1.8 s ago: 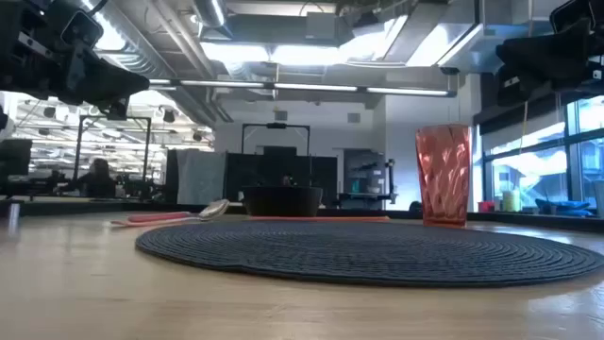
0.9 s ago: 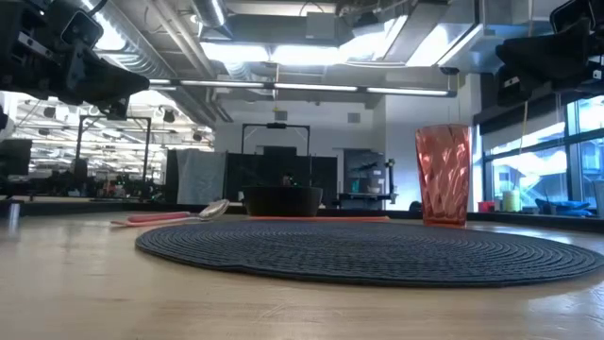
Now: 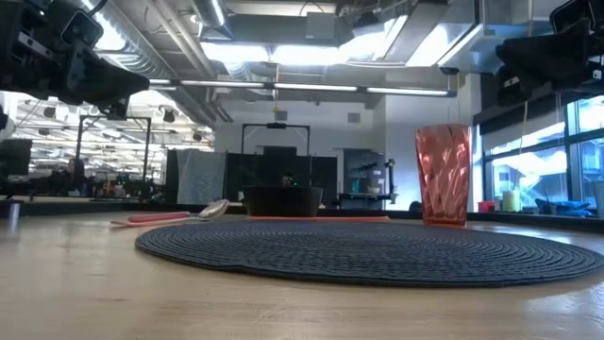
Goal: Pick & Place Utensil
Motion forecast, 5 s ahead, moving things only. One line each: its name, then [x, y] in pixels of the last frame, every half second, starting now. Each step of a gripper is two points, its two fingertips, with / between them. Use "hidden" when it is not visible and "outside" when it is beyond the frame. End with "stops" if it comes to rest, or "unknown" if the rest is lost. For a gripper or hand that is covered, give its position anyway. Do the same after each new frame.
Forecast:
robot's left gripper: [147, 86]/[147, 86] [147, 86]/[147, 86] [148, 85]/[147, 85] [169, 96]/[169, 96] [172, 93]/[172, 93] [172, 91]/[172, 91] [173, 88]/[173, 88] [173, 79]/[173, 79] [172, 99]/[172, 99] [176, 58]/[176, 58] [180, 67]/[180, 67]
robot's right gripper: [508, 42]/[501, 47] [508, 42]/[501, 47] [508, 42]/[501, 47] [508, 42]/[501, 47] [508, 39]/[501, 44] [508, 42]/[501, 47] [509, 33]/[502, 38] [510, 26]/[503, 31] [510, 18]/[508, 19] [490, 35]/[489, 37] [493, 51]/[490, 54]

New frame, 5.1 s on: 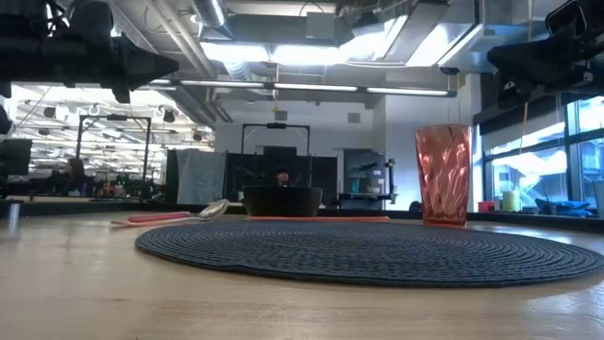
black bowl: [282, 201] [282, 201] [282, 201] [282, 201] [282, 201] [282, 201] [282, 201] [283, 197] [286, 178] [303, 141] [341, 146]
robot's left gripper: [180, 67]/[180, 67] [181, 69]/[181, 69] [236, 112]/[236, 112] [287, 144]/[289, 145] [278, 168]/[278, 171] [280, 171]/[280, 172] [278, 198]/[278, 200] [279, 201]/[279, 202] [282, 191]/[282, 191] [296, 129]/[296, 129] [316, 129]/[315, 129]
robot's right gripper: [495, 51]/[491, 54] [495, 51]/[491, 54] [491, 53]/[488, 56] [497, 74]/[494, 77] stops

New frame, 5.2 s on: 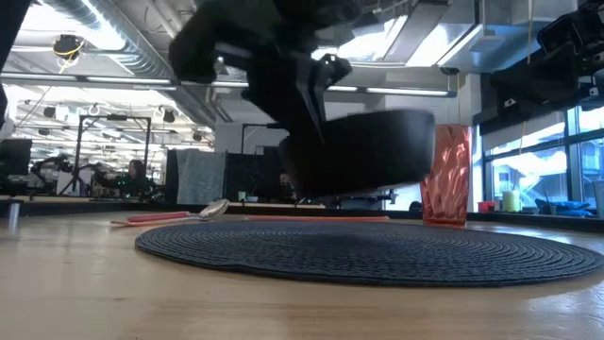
black bowl: [358, 154] [341, 189] [338, 199] stops
robot's left gripper: [322, 155]/[321, 155] [311, 187]/[311, 187] [327, 182]/[324, 182] [340, 77]/[338, 75] [256, 23]/[256, 22] [213, 60]/[213, 60] [210, 67]/[210, 67] [188, 28]/[188, 28] [164, 34]/[164, 34] [170, 69]/[170, 69] [171, 72]/[171, 72]

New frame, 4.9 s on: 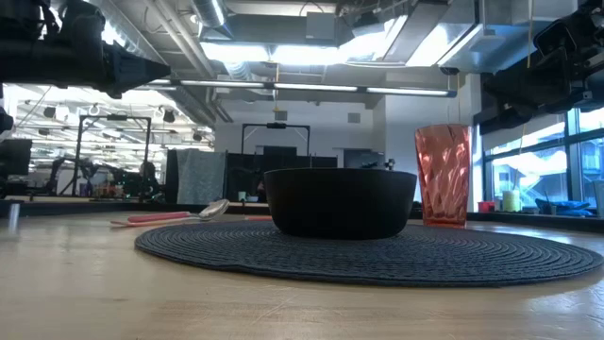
pink translucent cup: [444, 175] [444, 175] [444, 175] [444, 175] [444, 175] [444, 175] [444, 175] [444, 175] [444, 175] [442, 174] [444, 162]
robot's right gripper: [490, 83]/[487, 86] [490, 83]/[487, 86] outside/[505, 0] [479, 1]/[477, 5] [457, 32]/[456, 33] [439, 61]/[436, 64] [429, 94]/[423, 96] [443, 111]/[440, 115] [440, 136]/[436, 137] [440, 144]/[438, 144] [439, 132]/[438, 132]

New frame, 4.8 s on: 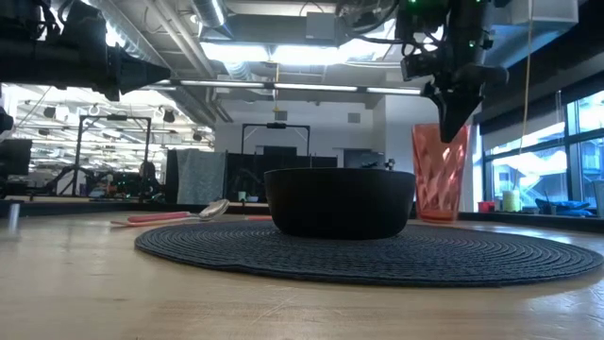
pink translucent cup: [440, 172] [449, 146] [459, 121] [464, 156] [454, 159] [447, 161] stops
robot's right gripper: [439, 144]/[439, 144] [433, 75]/[432, 75] [470, 67]/[469, 68] [473, 103]/[472, 104] [456, 106]/[455, 107] [457, 122]/[453, 124] [452, 94]/[440, 101] outside outside [472, 24]/[472, 24] [465, 56]/[465, 56]

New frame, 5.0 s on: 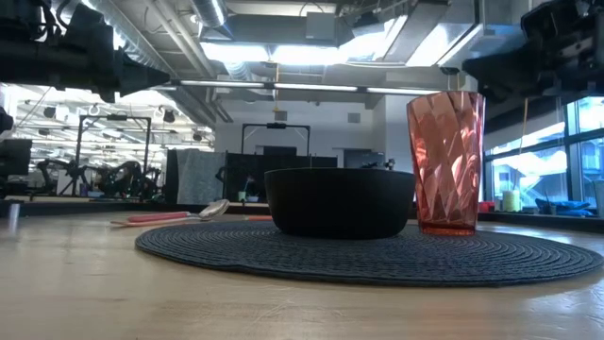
robot's left gripper: [170, 80]/[170, 80] [169, 81]/[169, 81] [169, 84]/[169, 84] [169, 84]/[169, 84] [169, 84]/[169, 84] [169, 84]/[169, 84] [169, 84]/[169, 84] [169, 84]/[169, 84] [168, 83]/[168, 83] [167, 86]/[167, 86] [167, 92]/[167, 92]
robot's right gripper: [465, 56]/[465, 56] [465, 62]/[465, 62] [465, 63]/[465, 64] [463, 67]/[463, 67] [450, 91]/[450, 92] [450, 91]/[450, 92] [439, 92]/[439, 93] [394, 106]/[394, 106] [377, 163]/[376, 163] [340, 163]/[336, 162] [272, 165]/[268, 164]

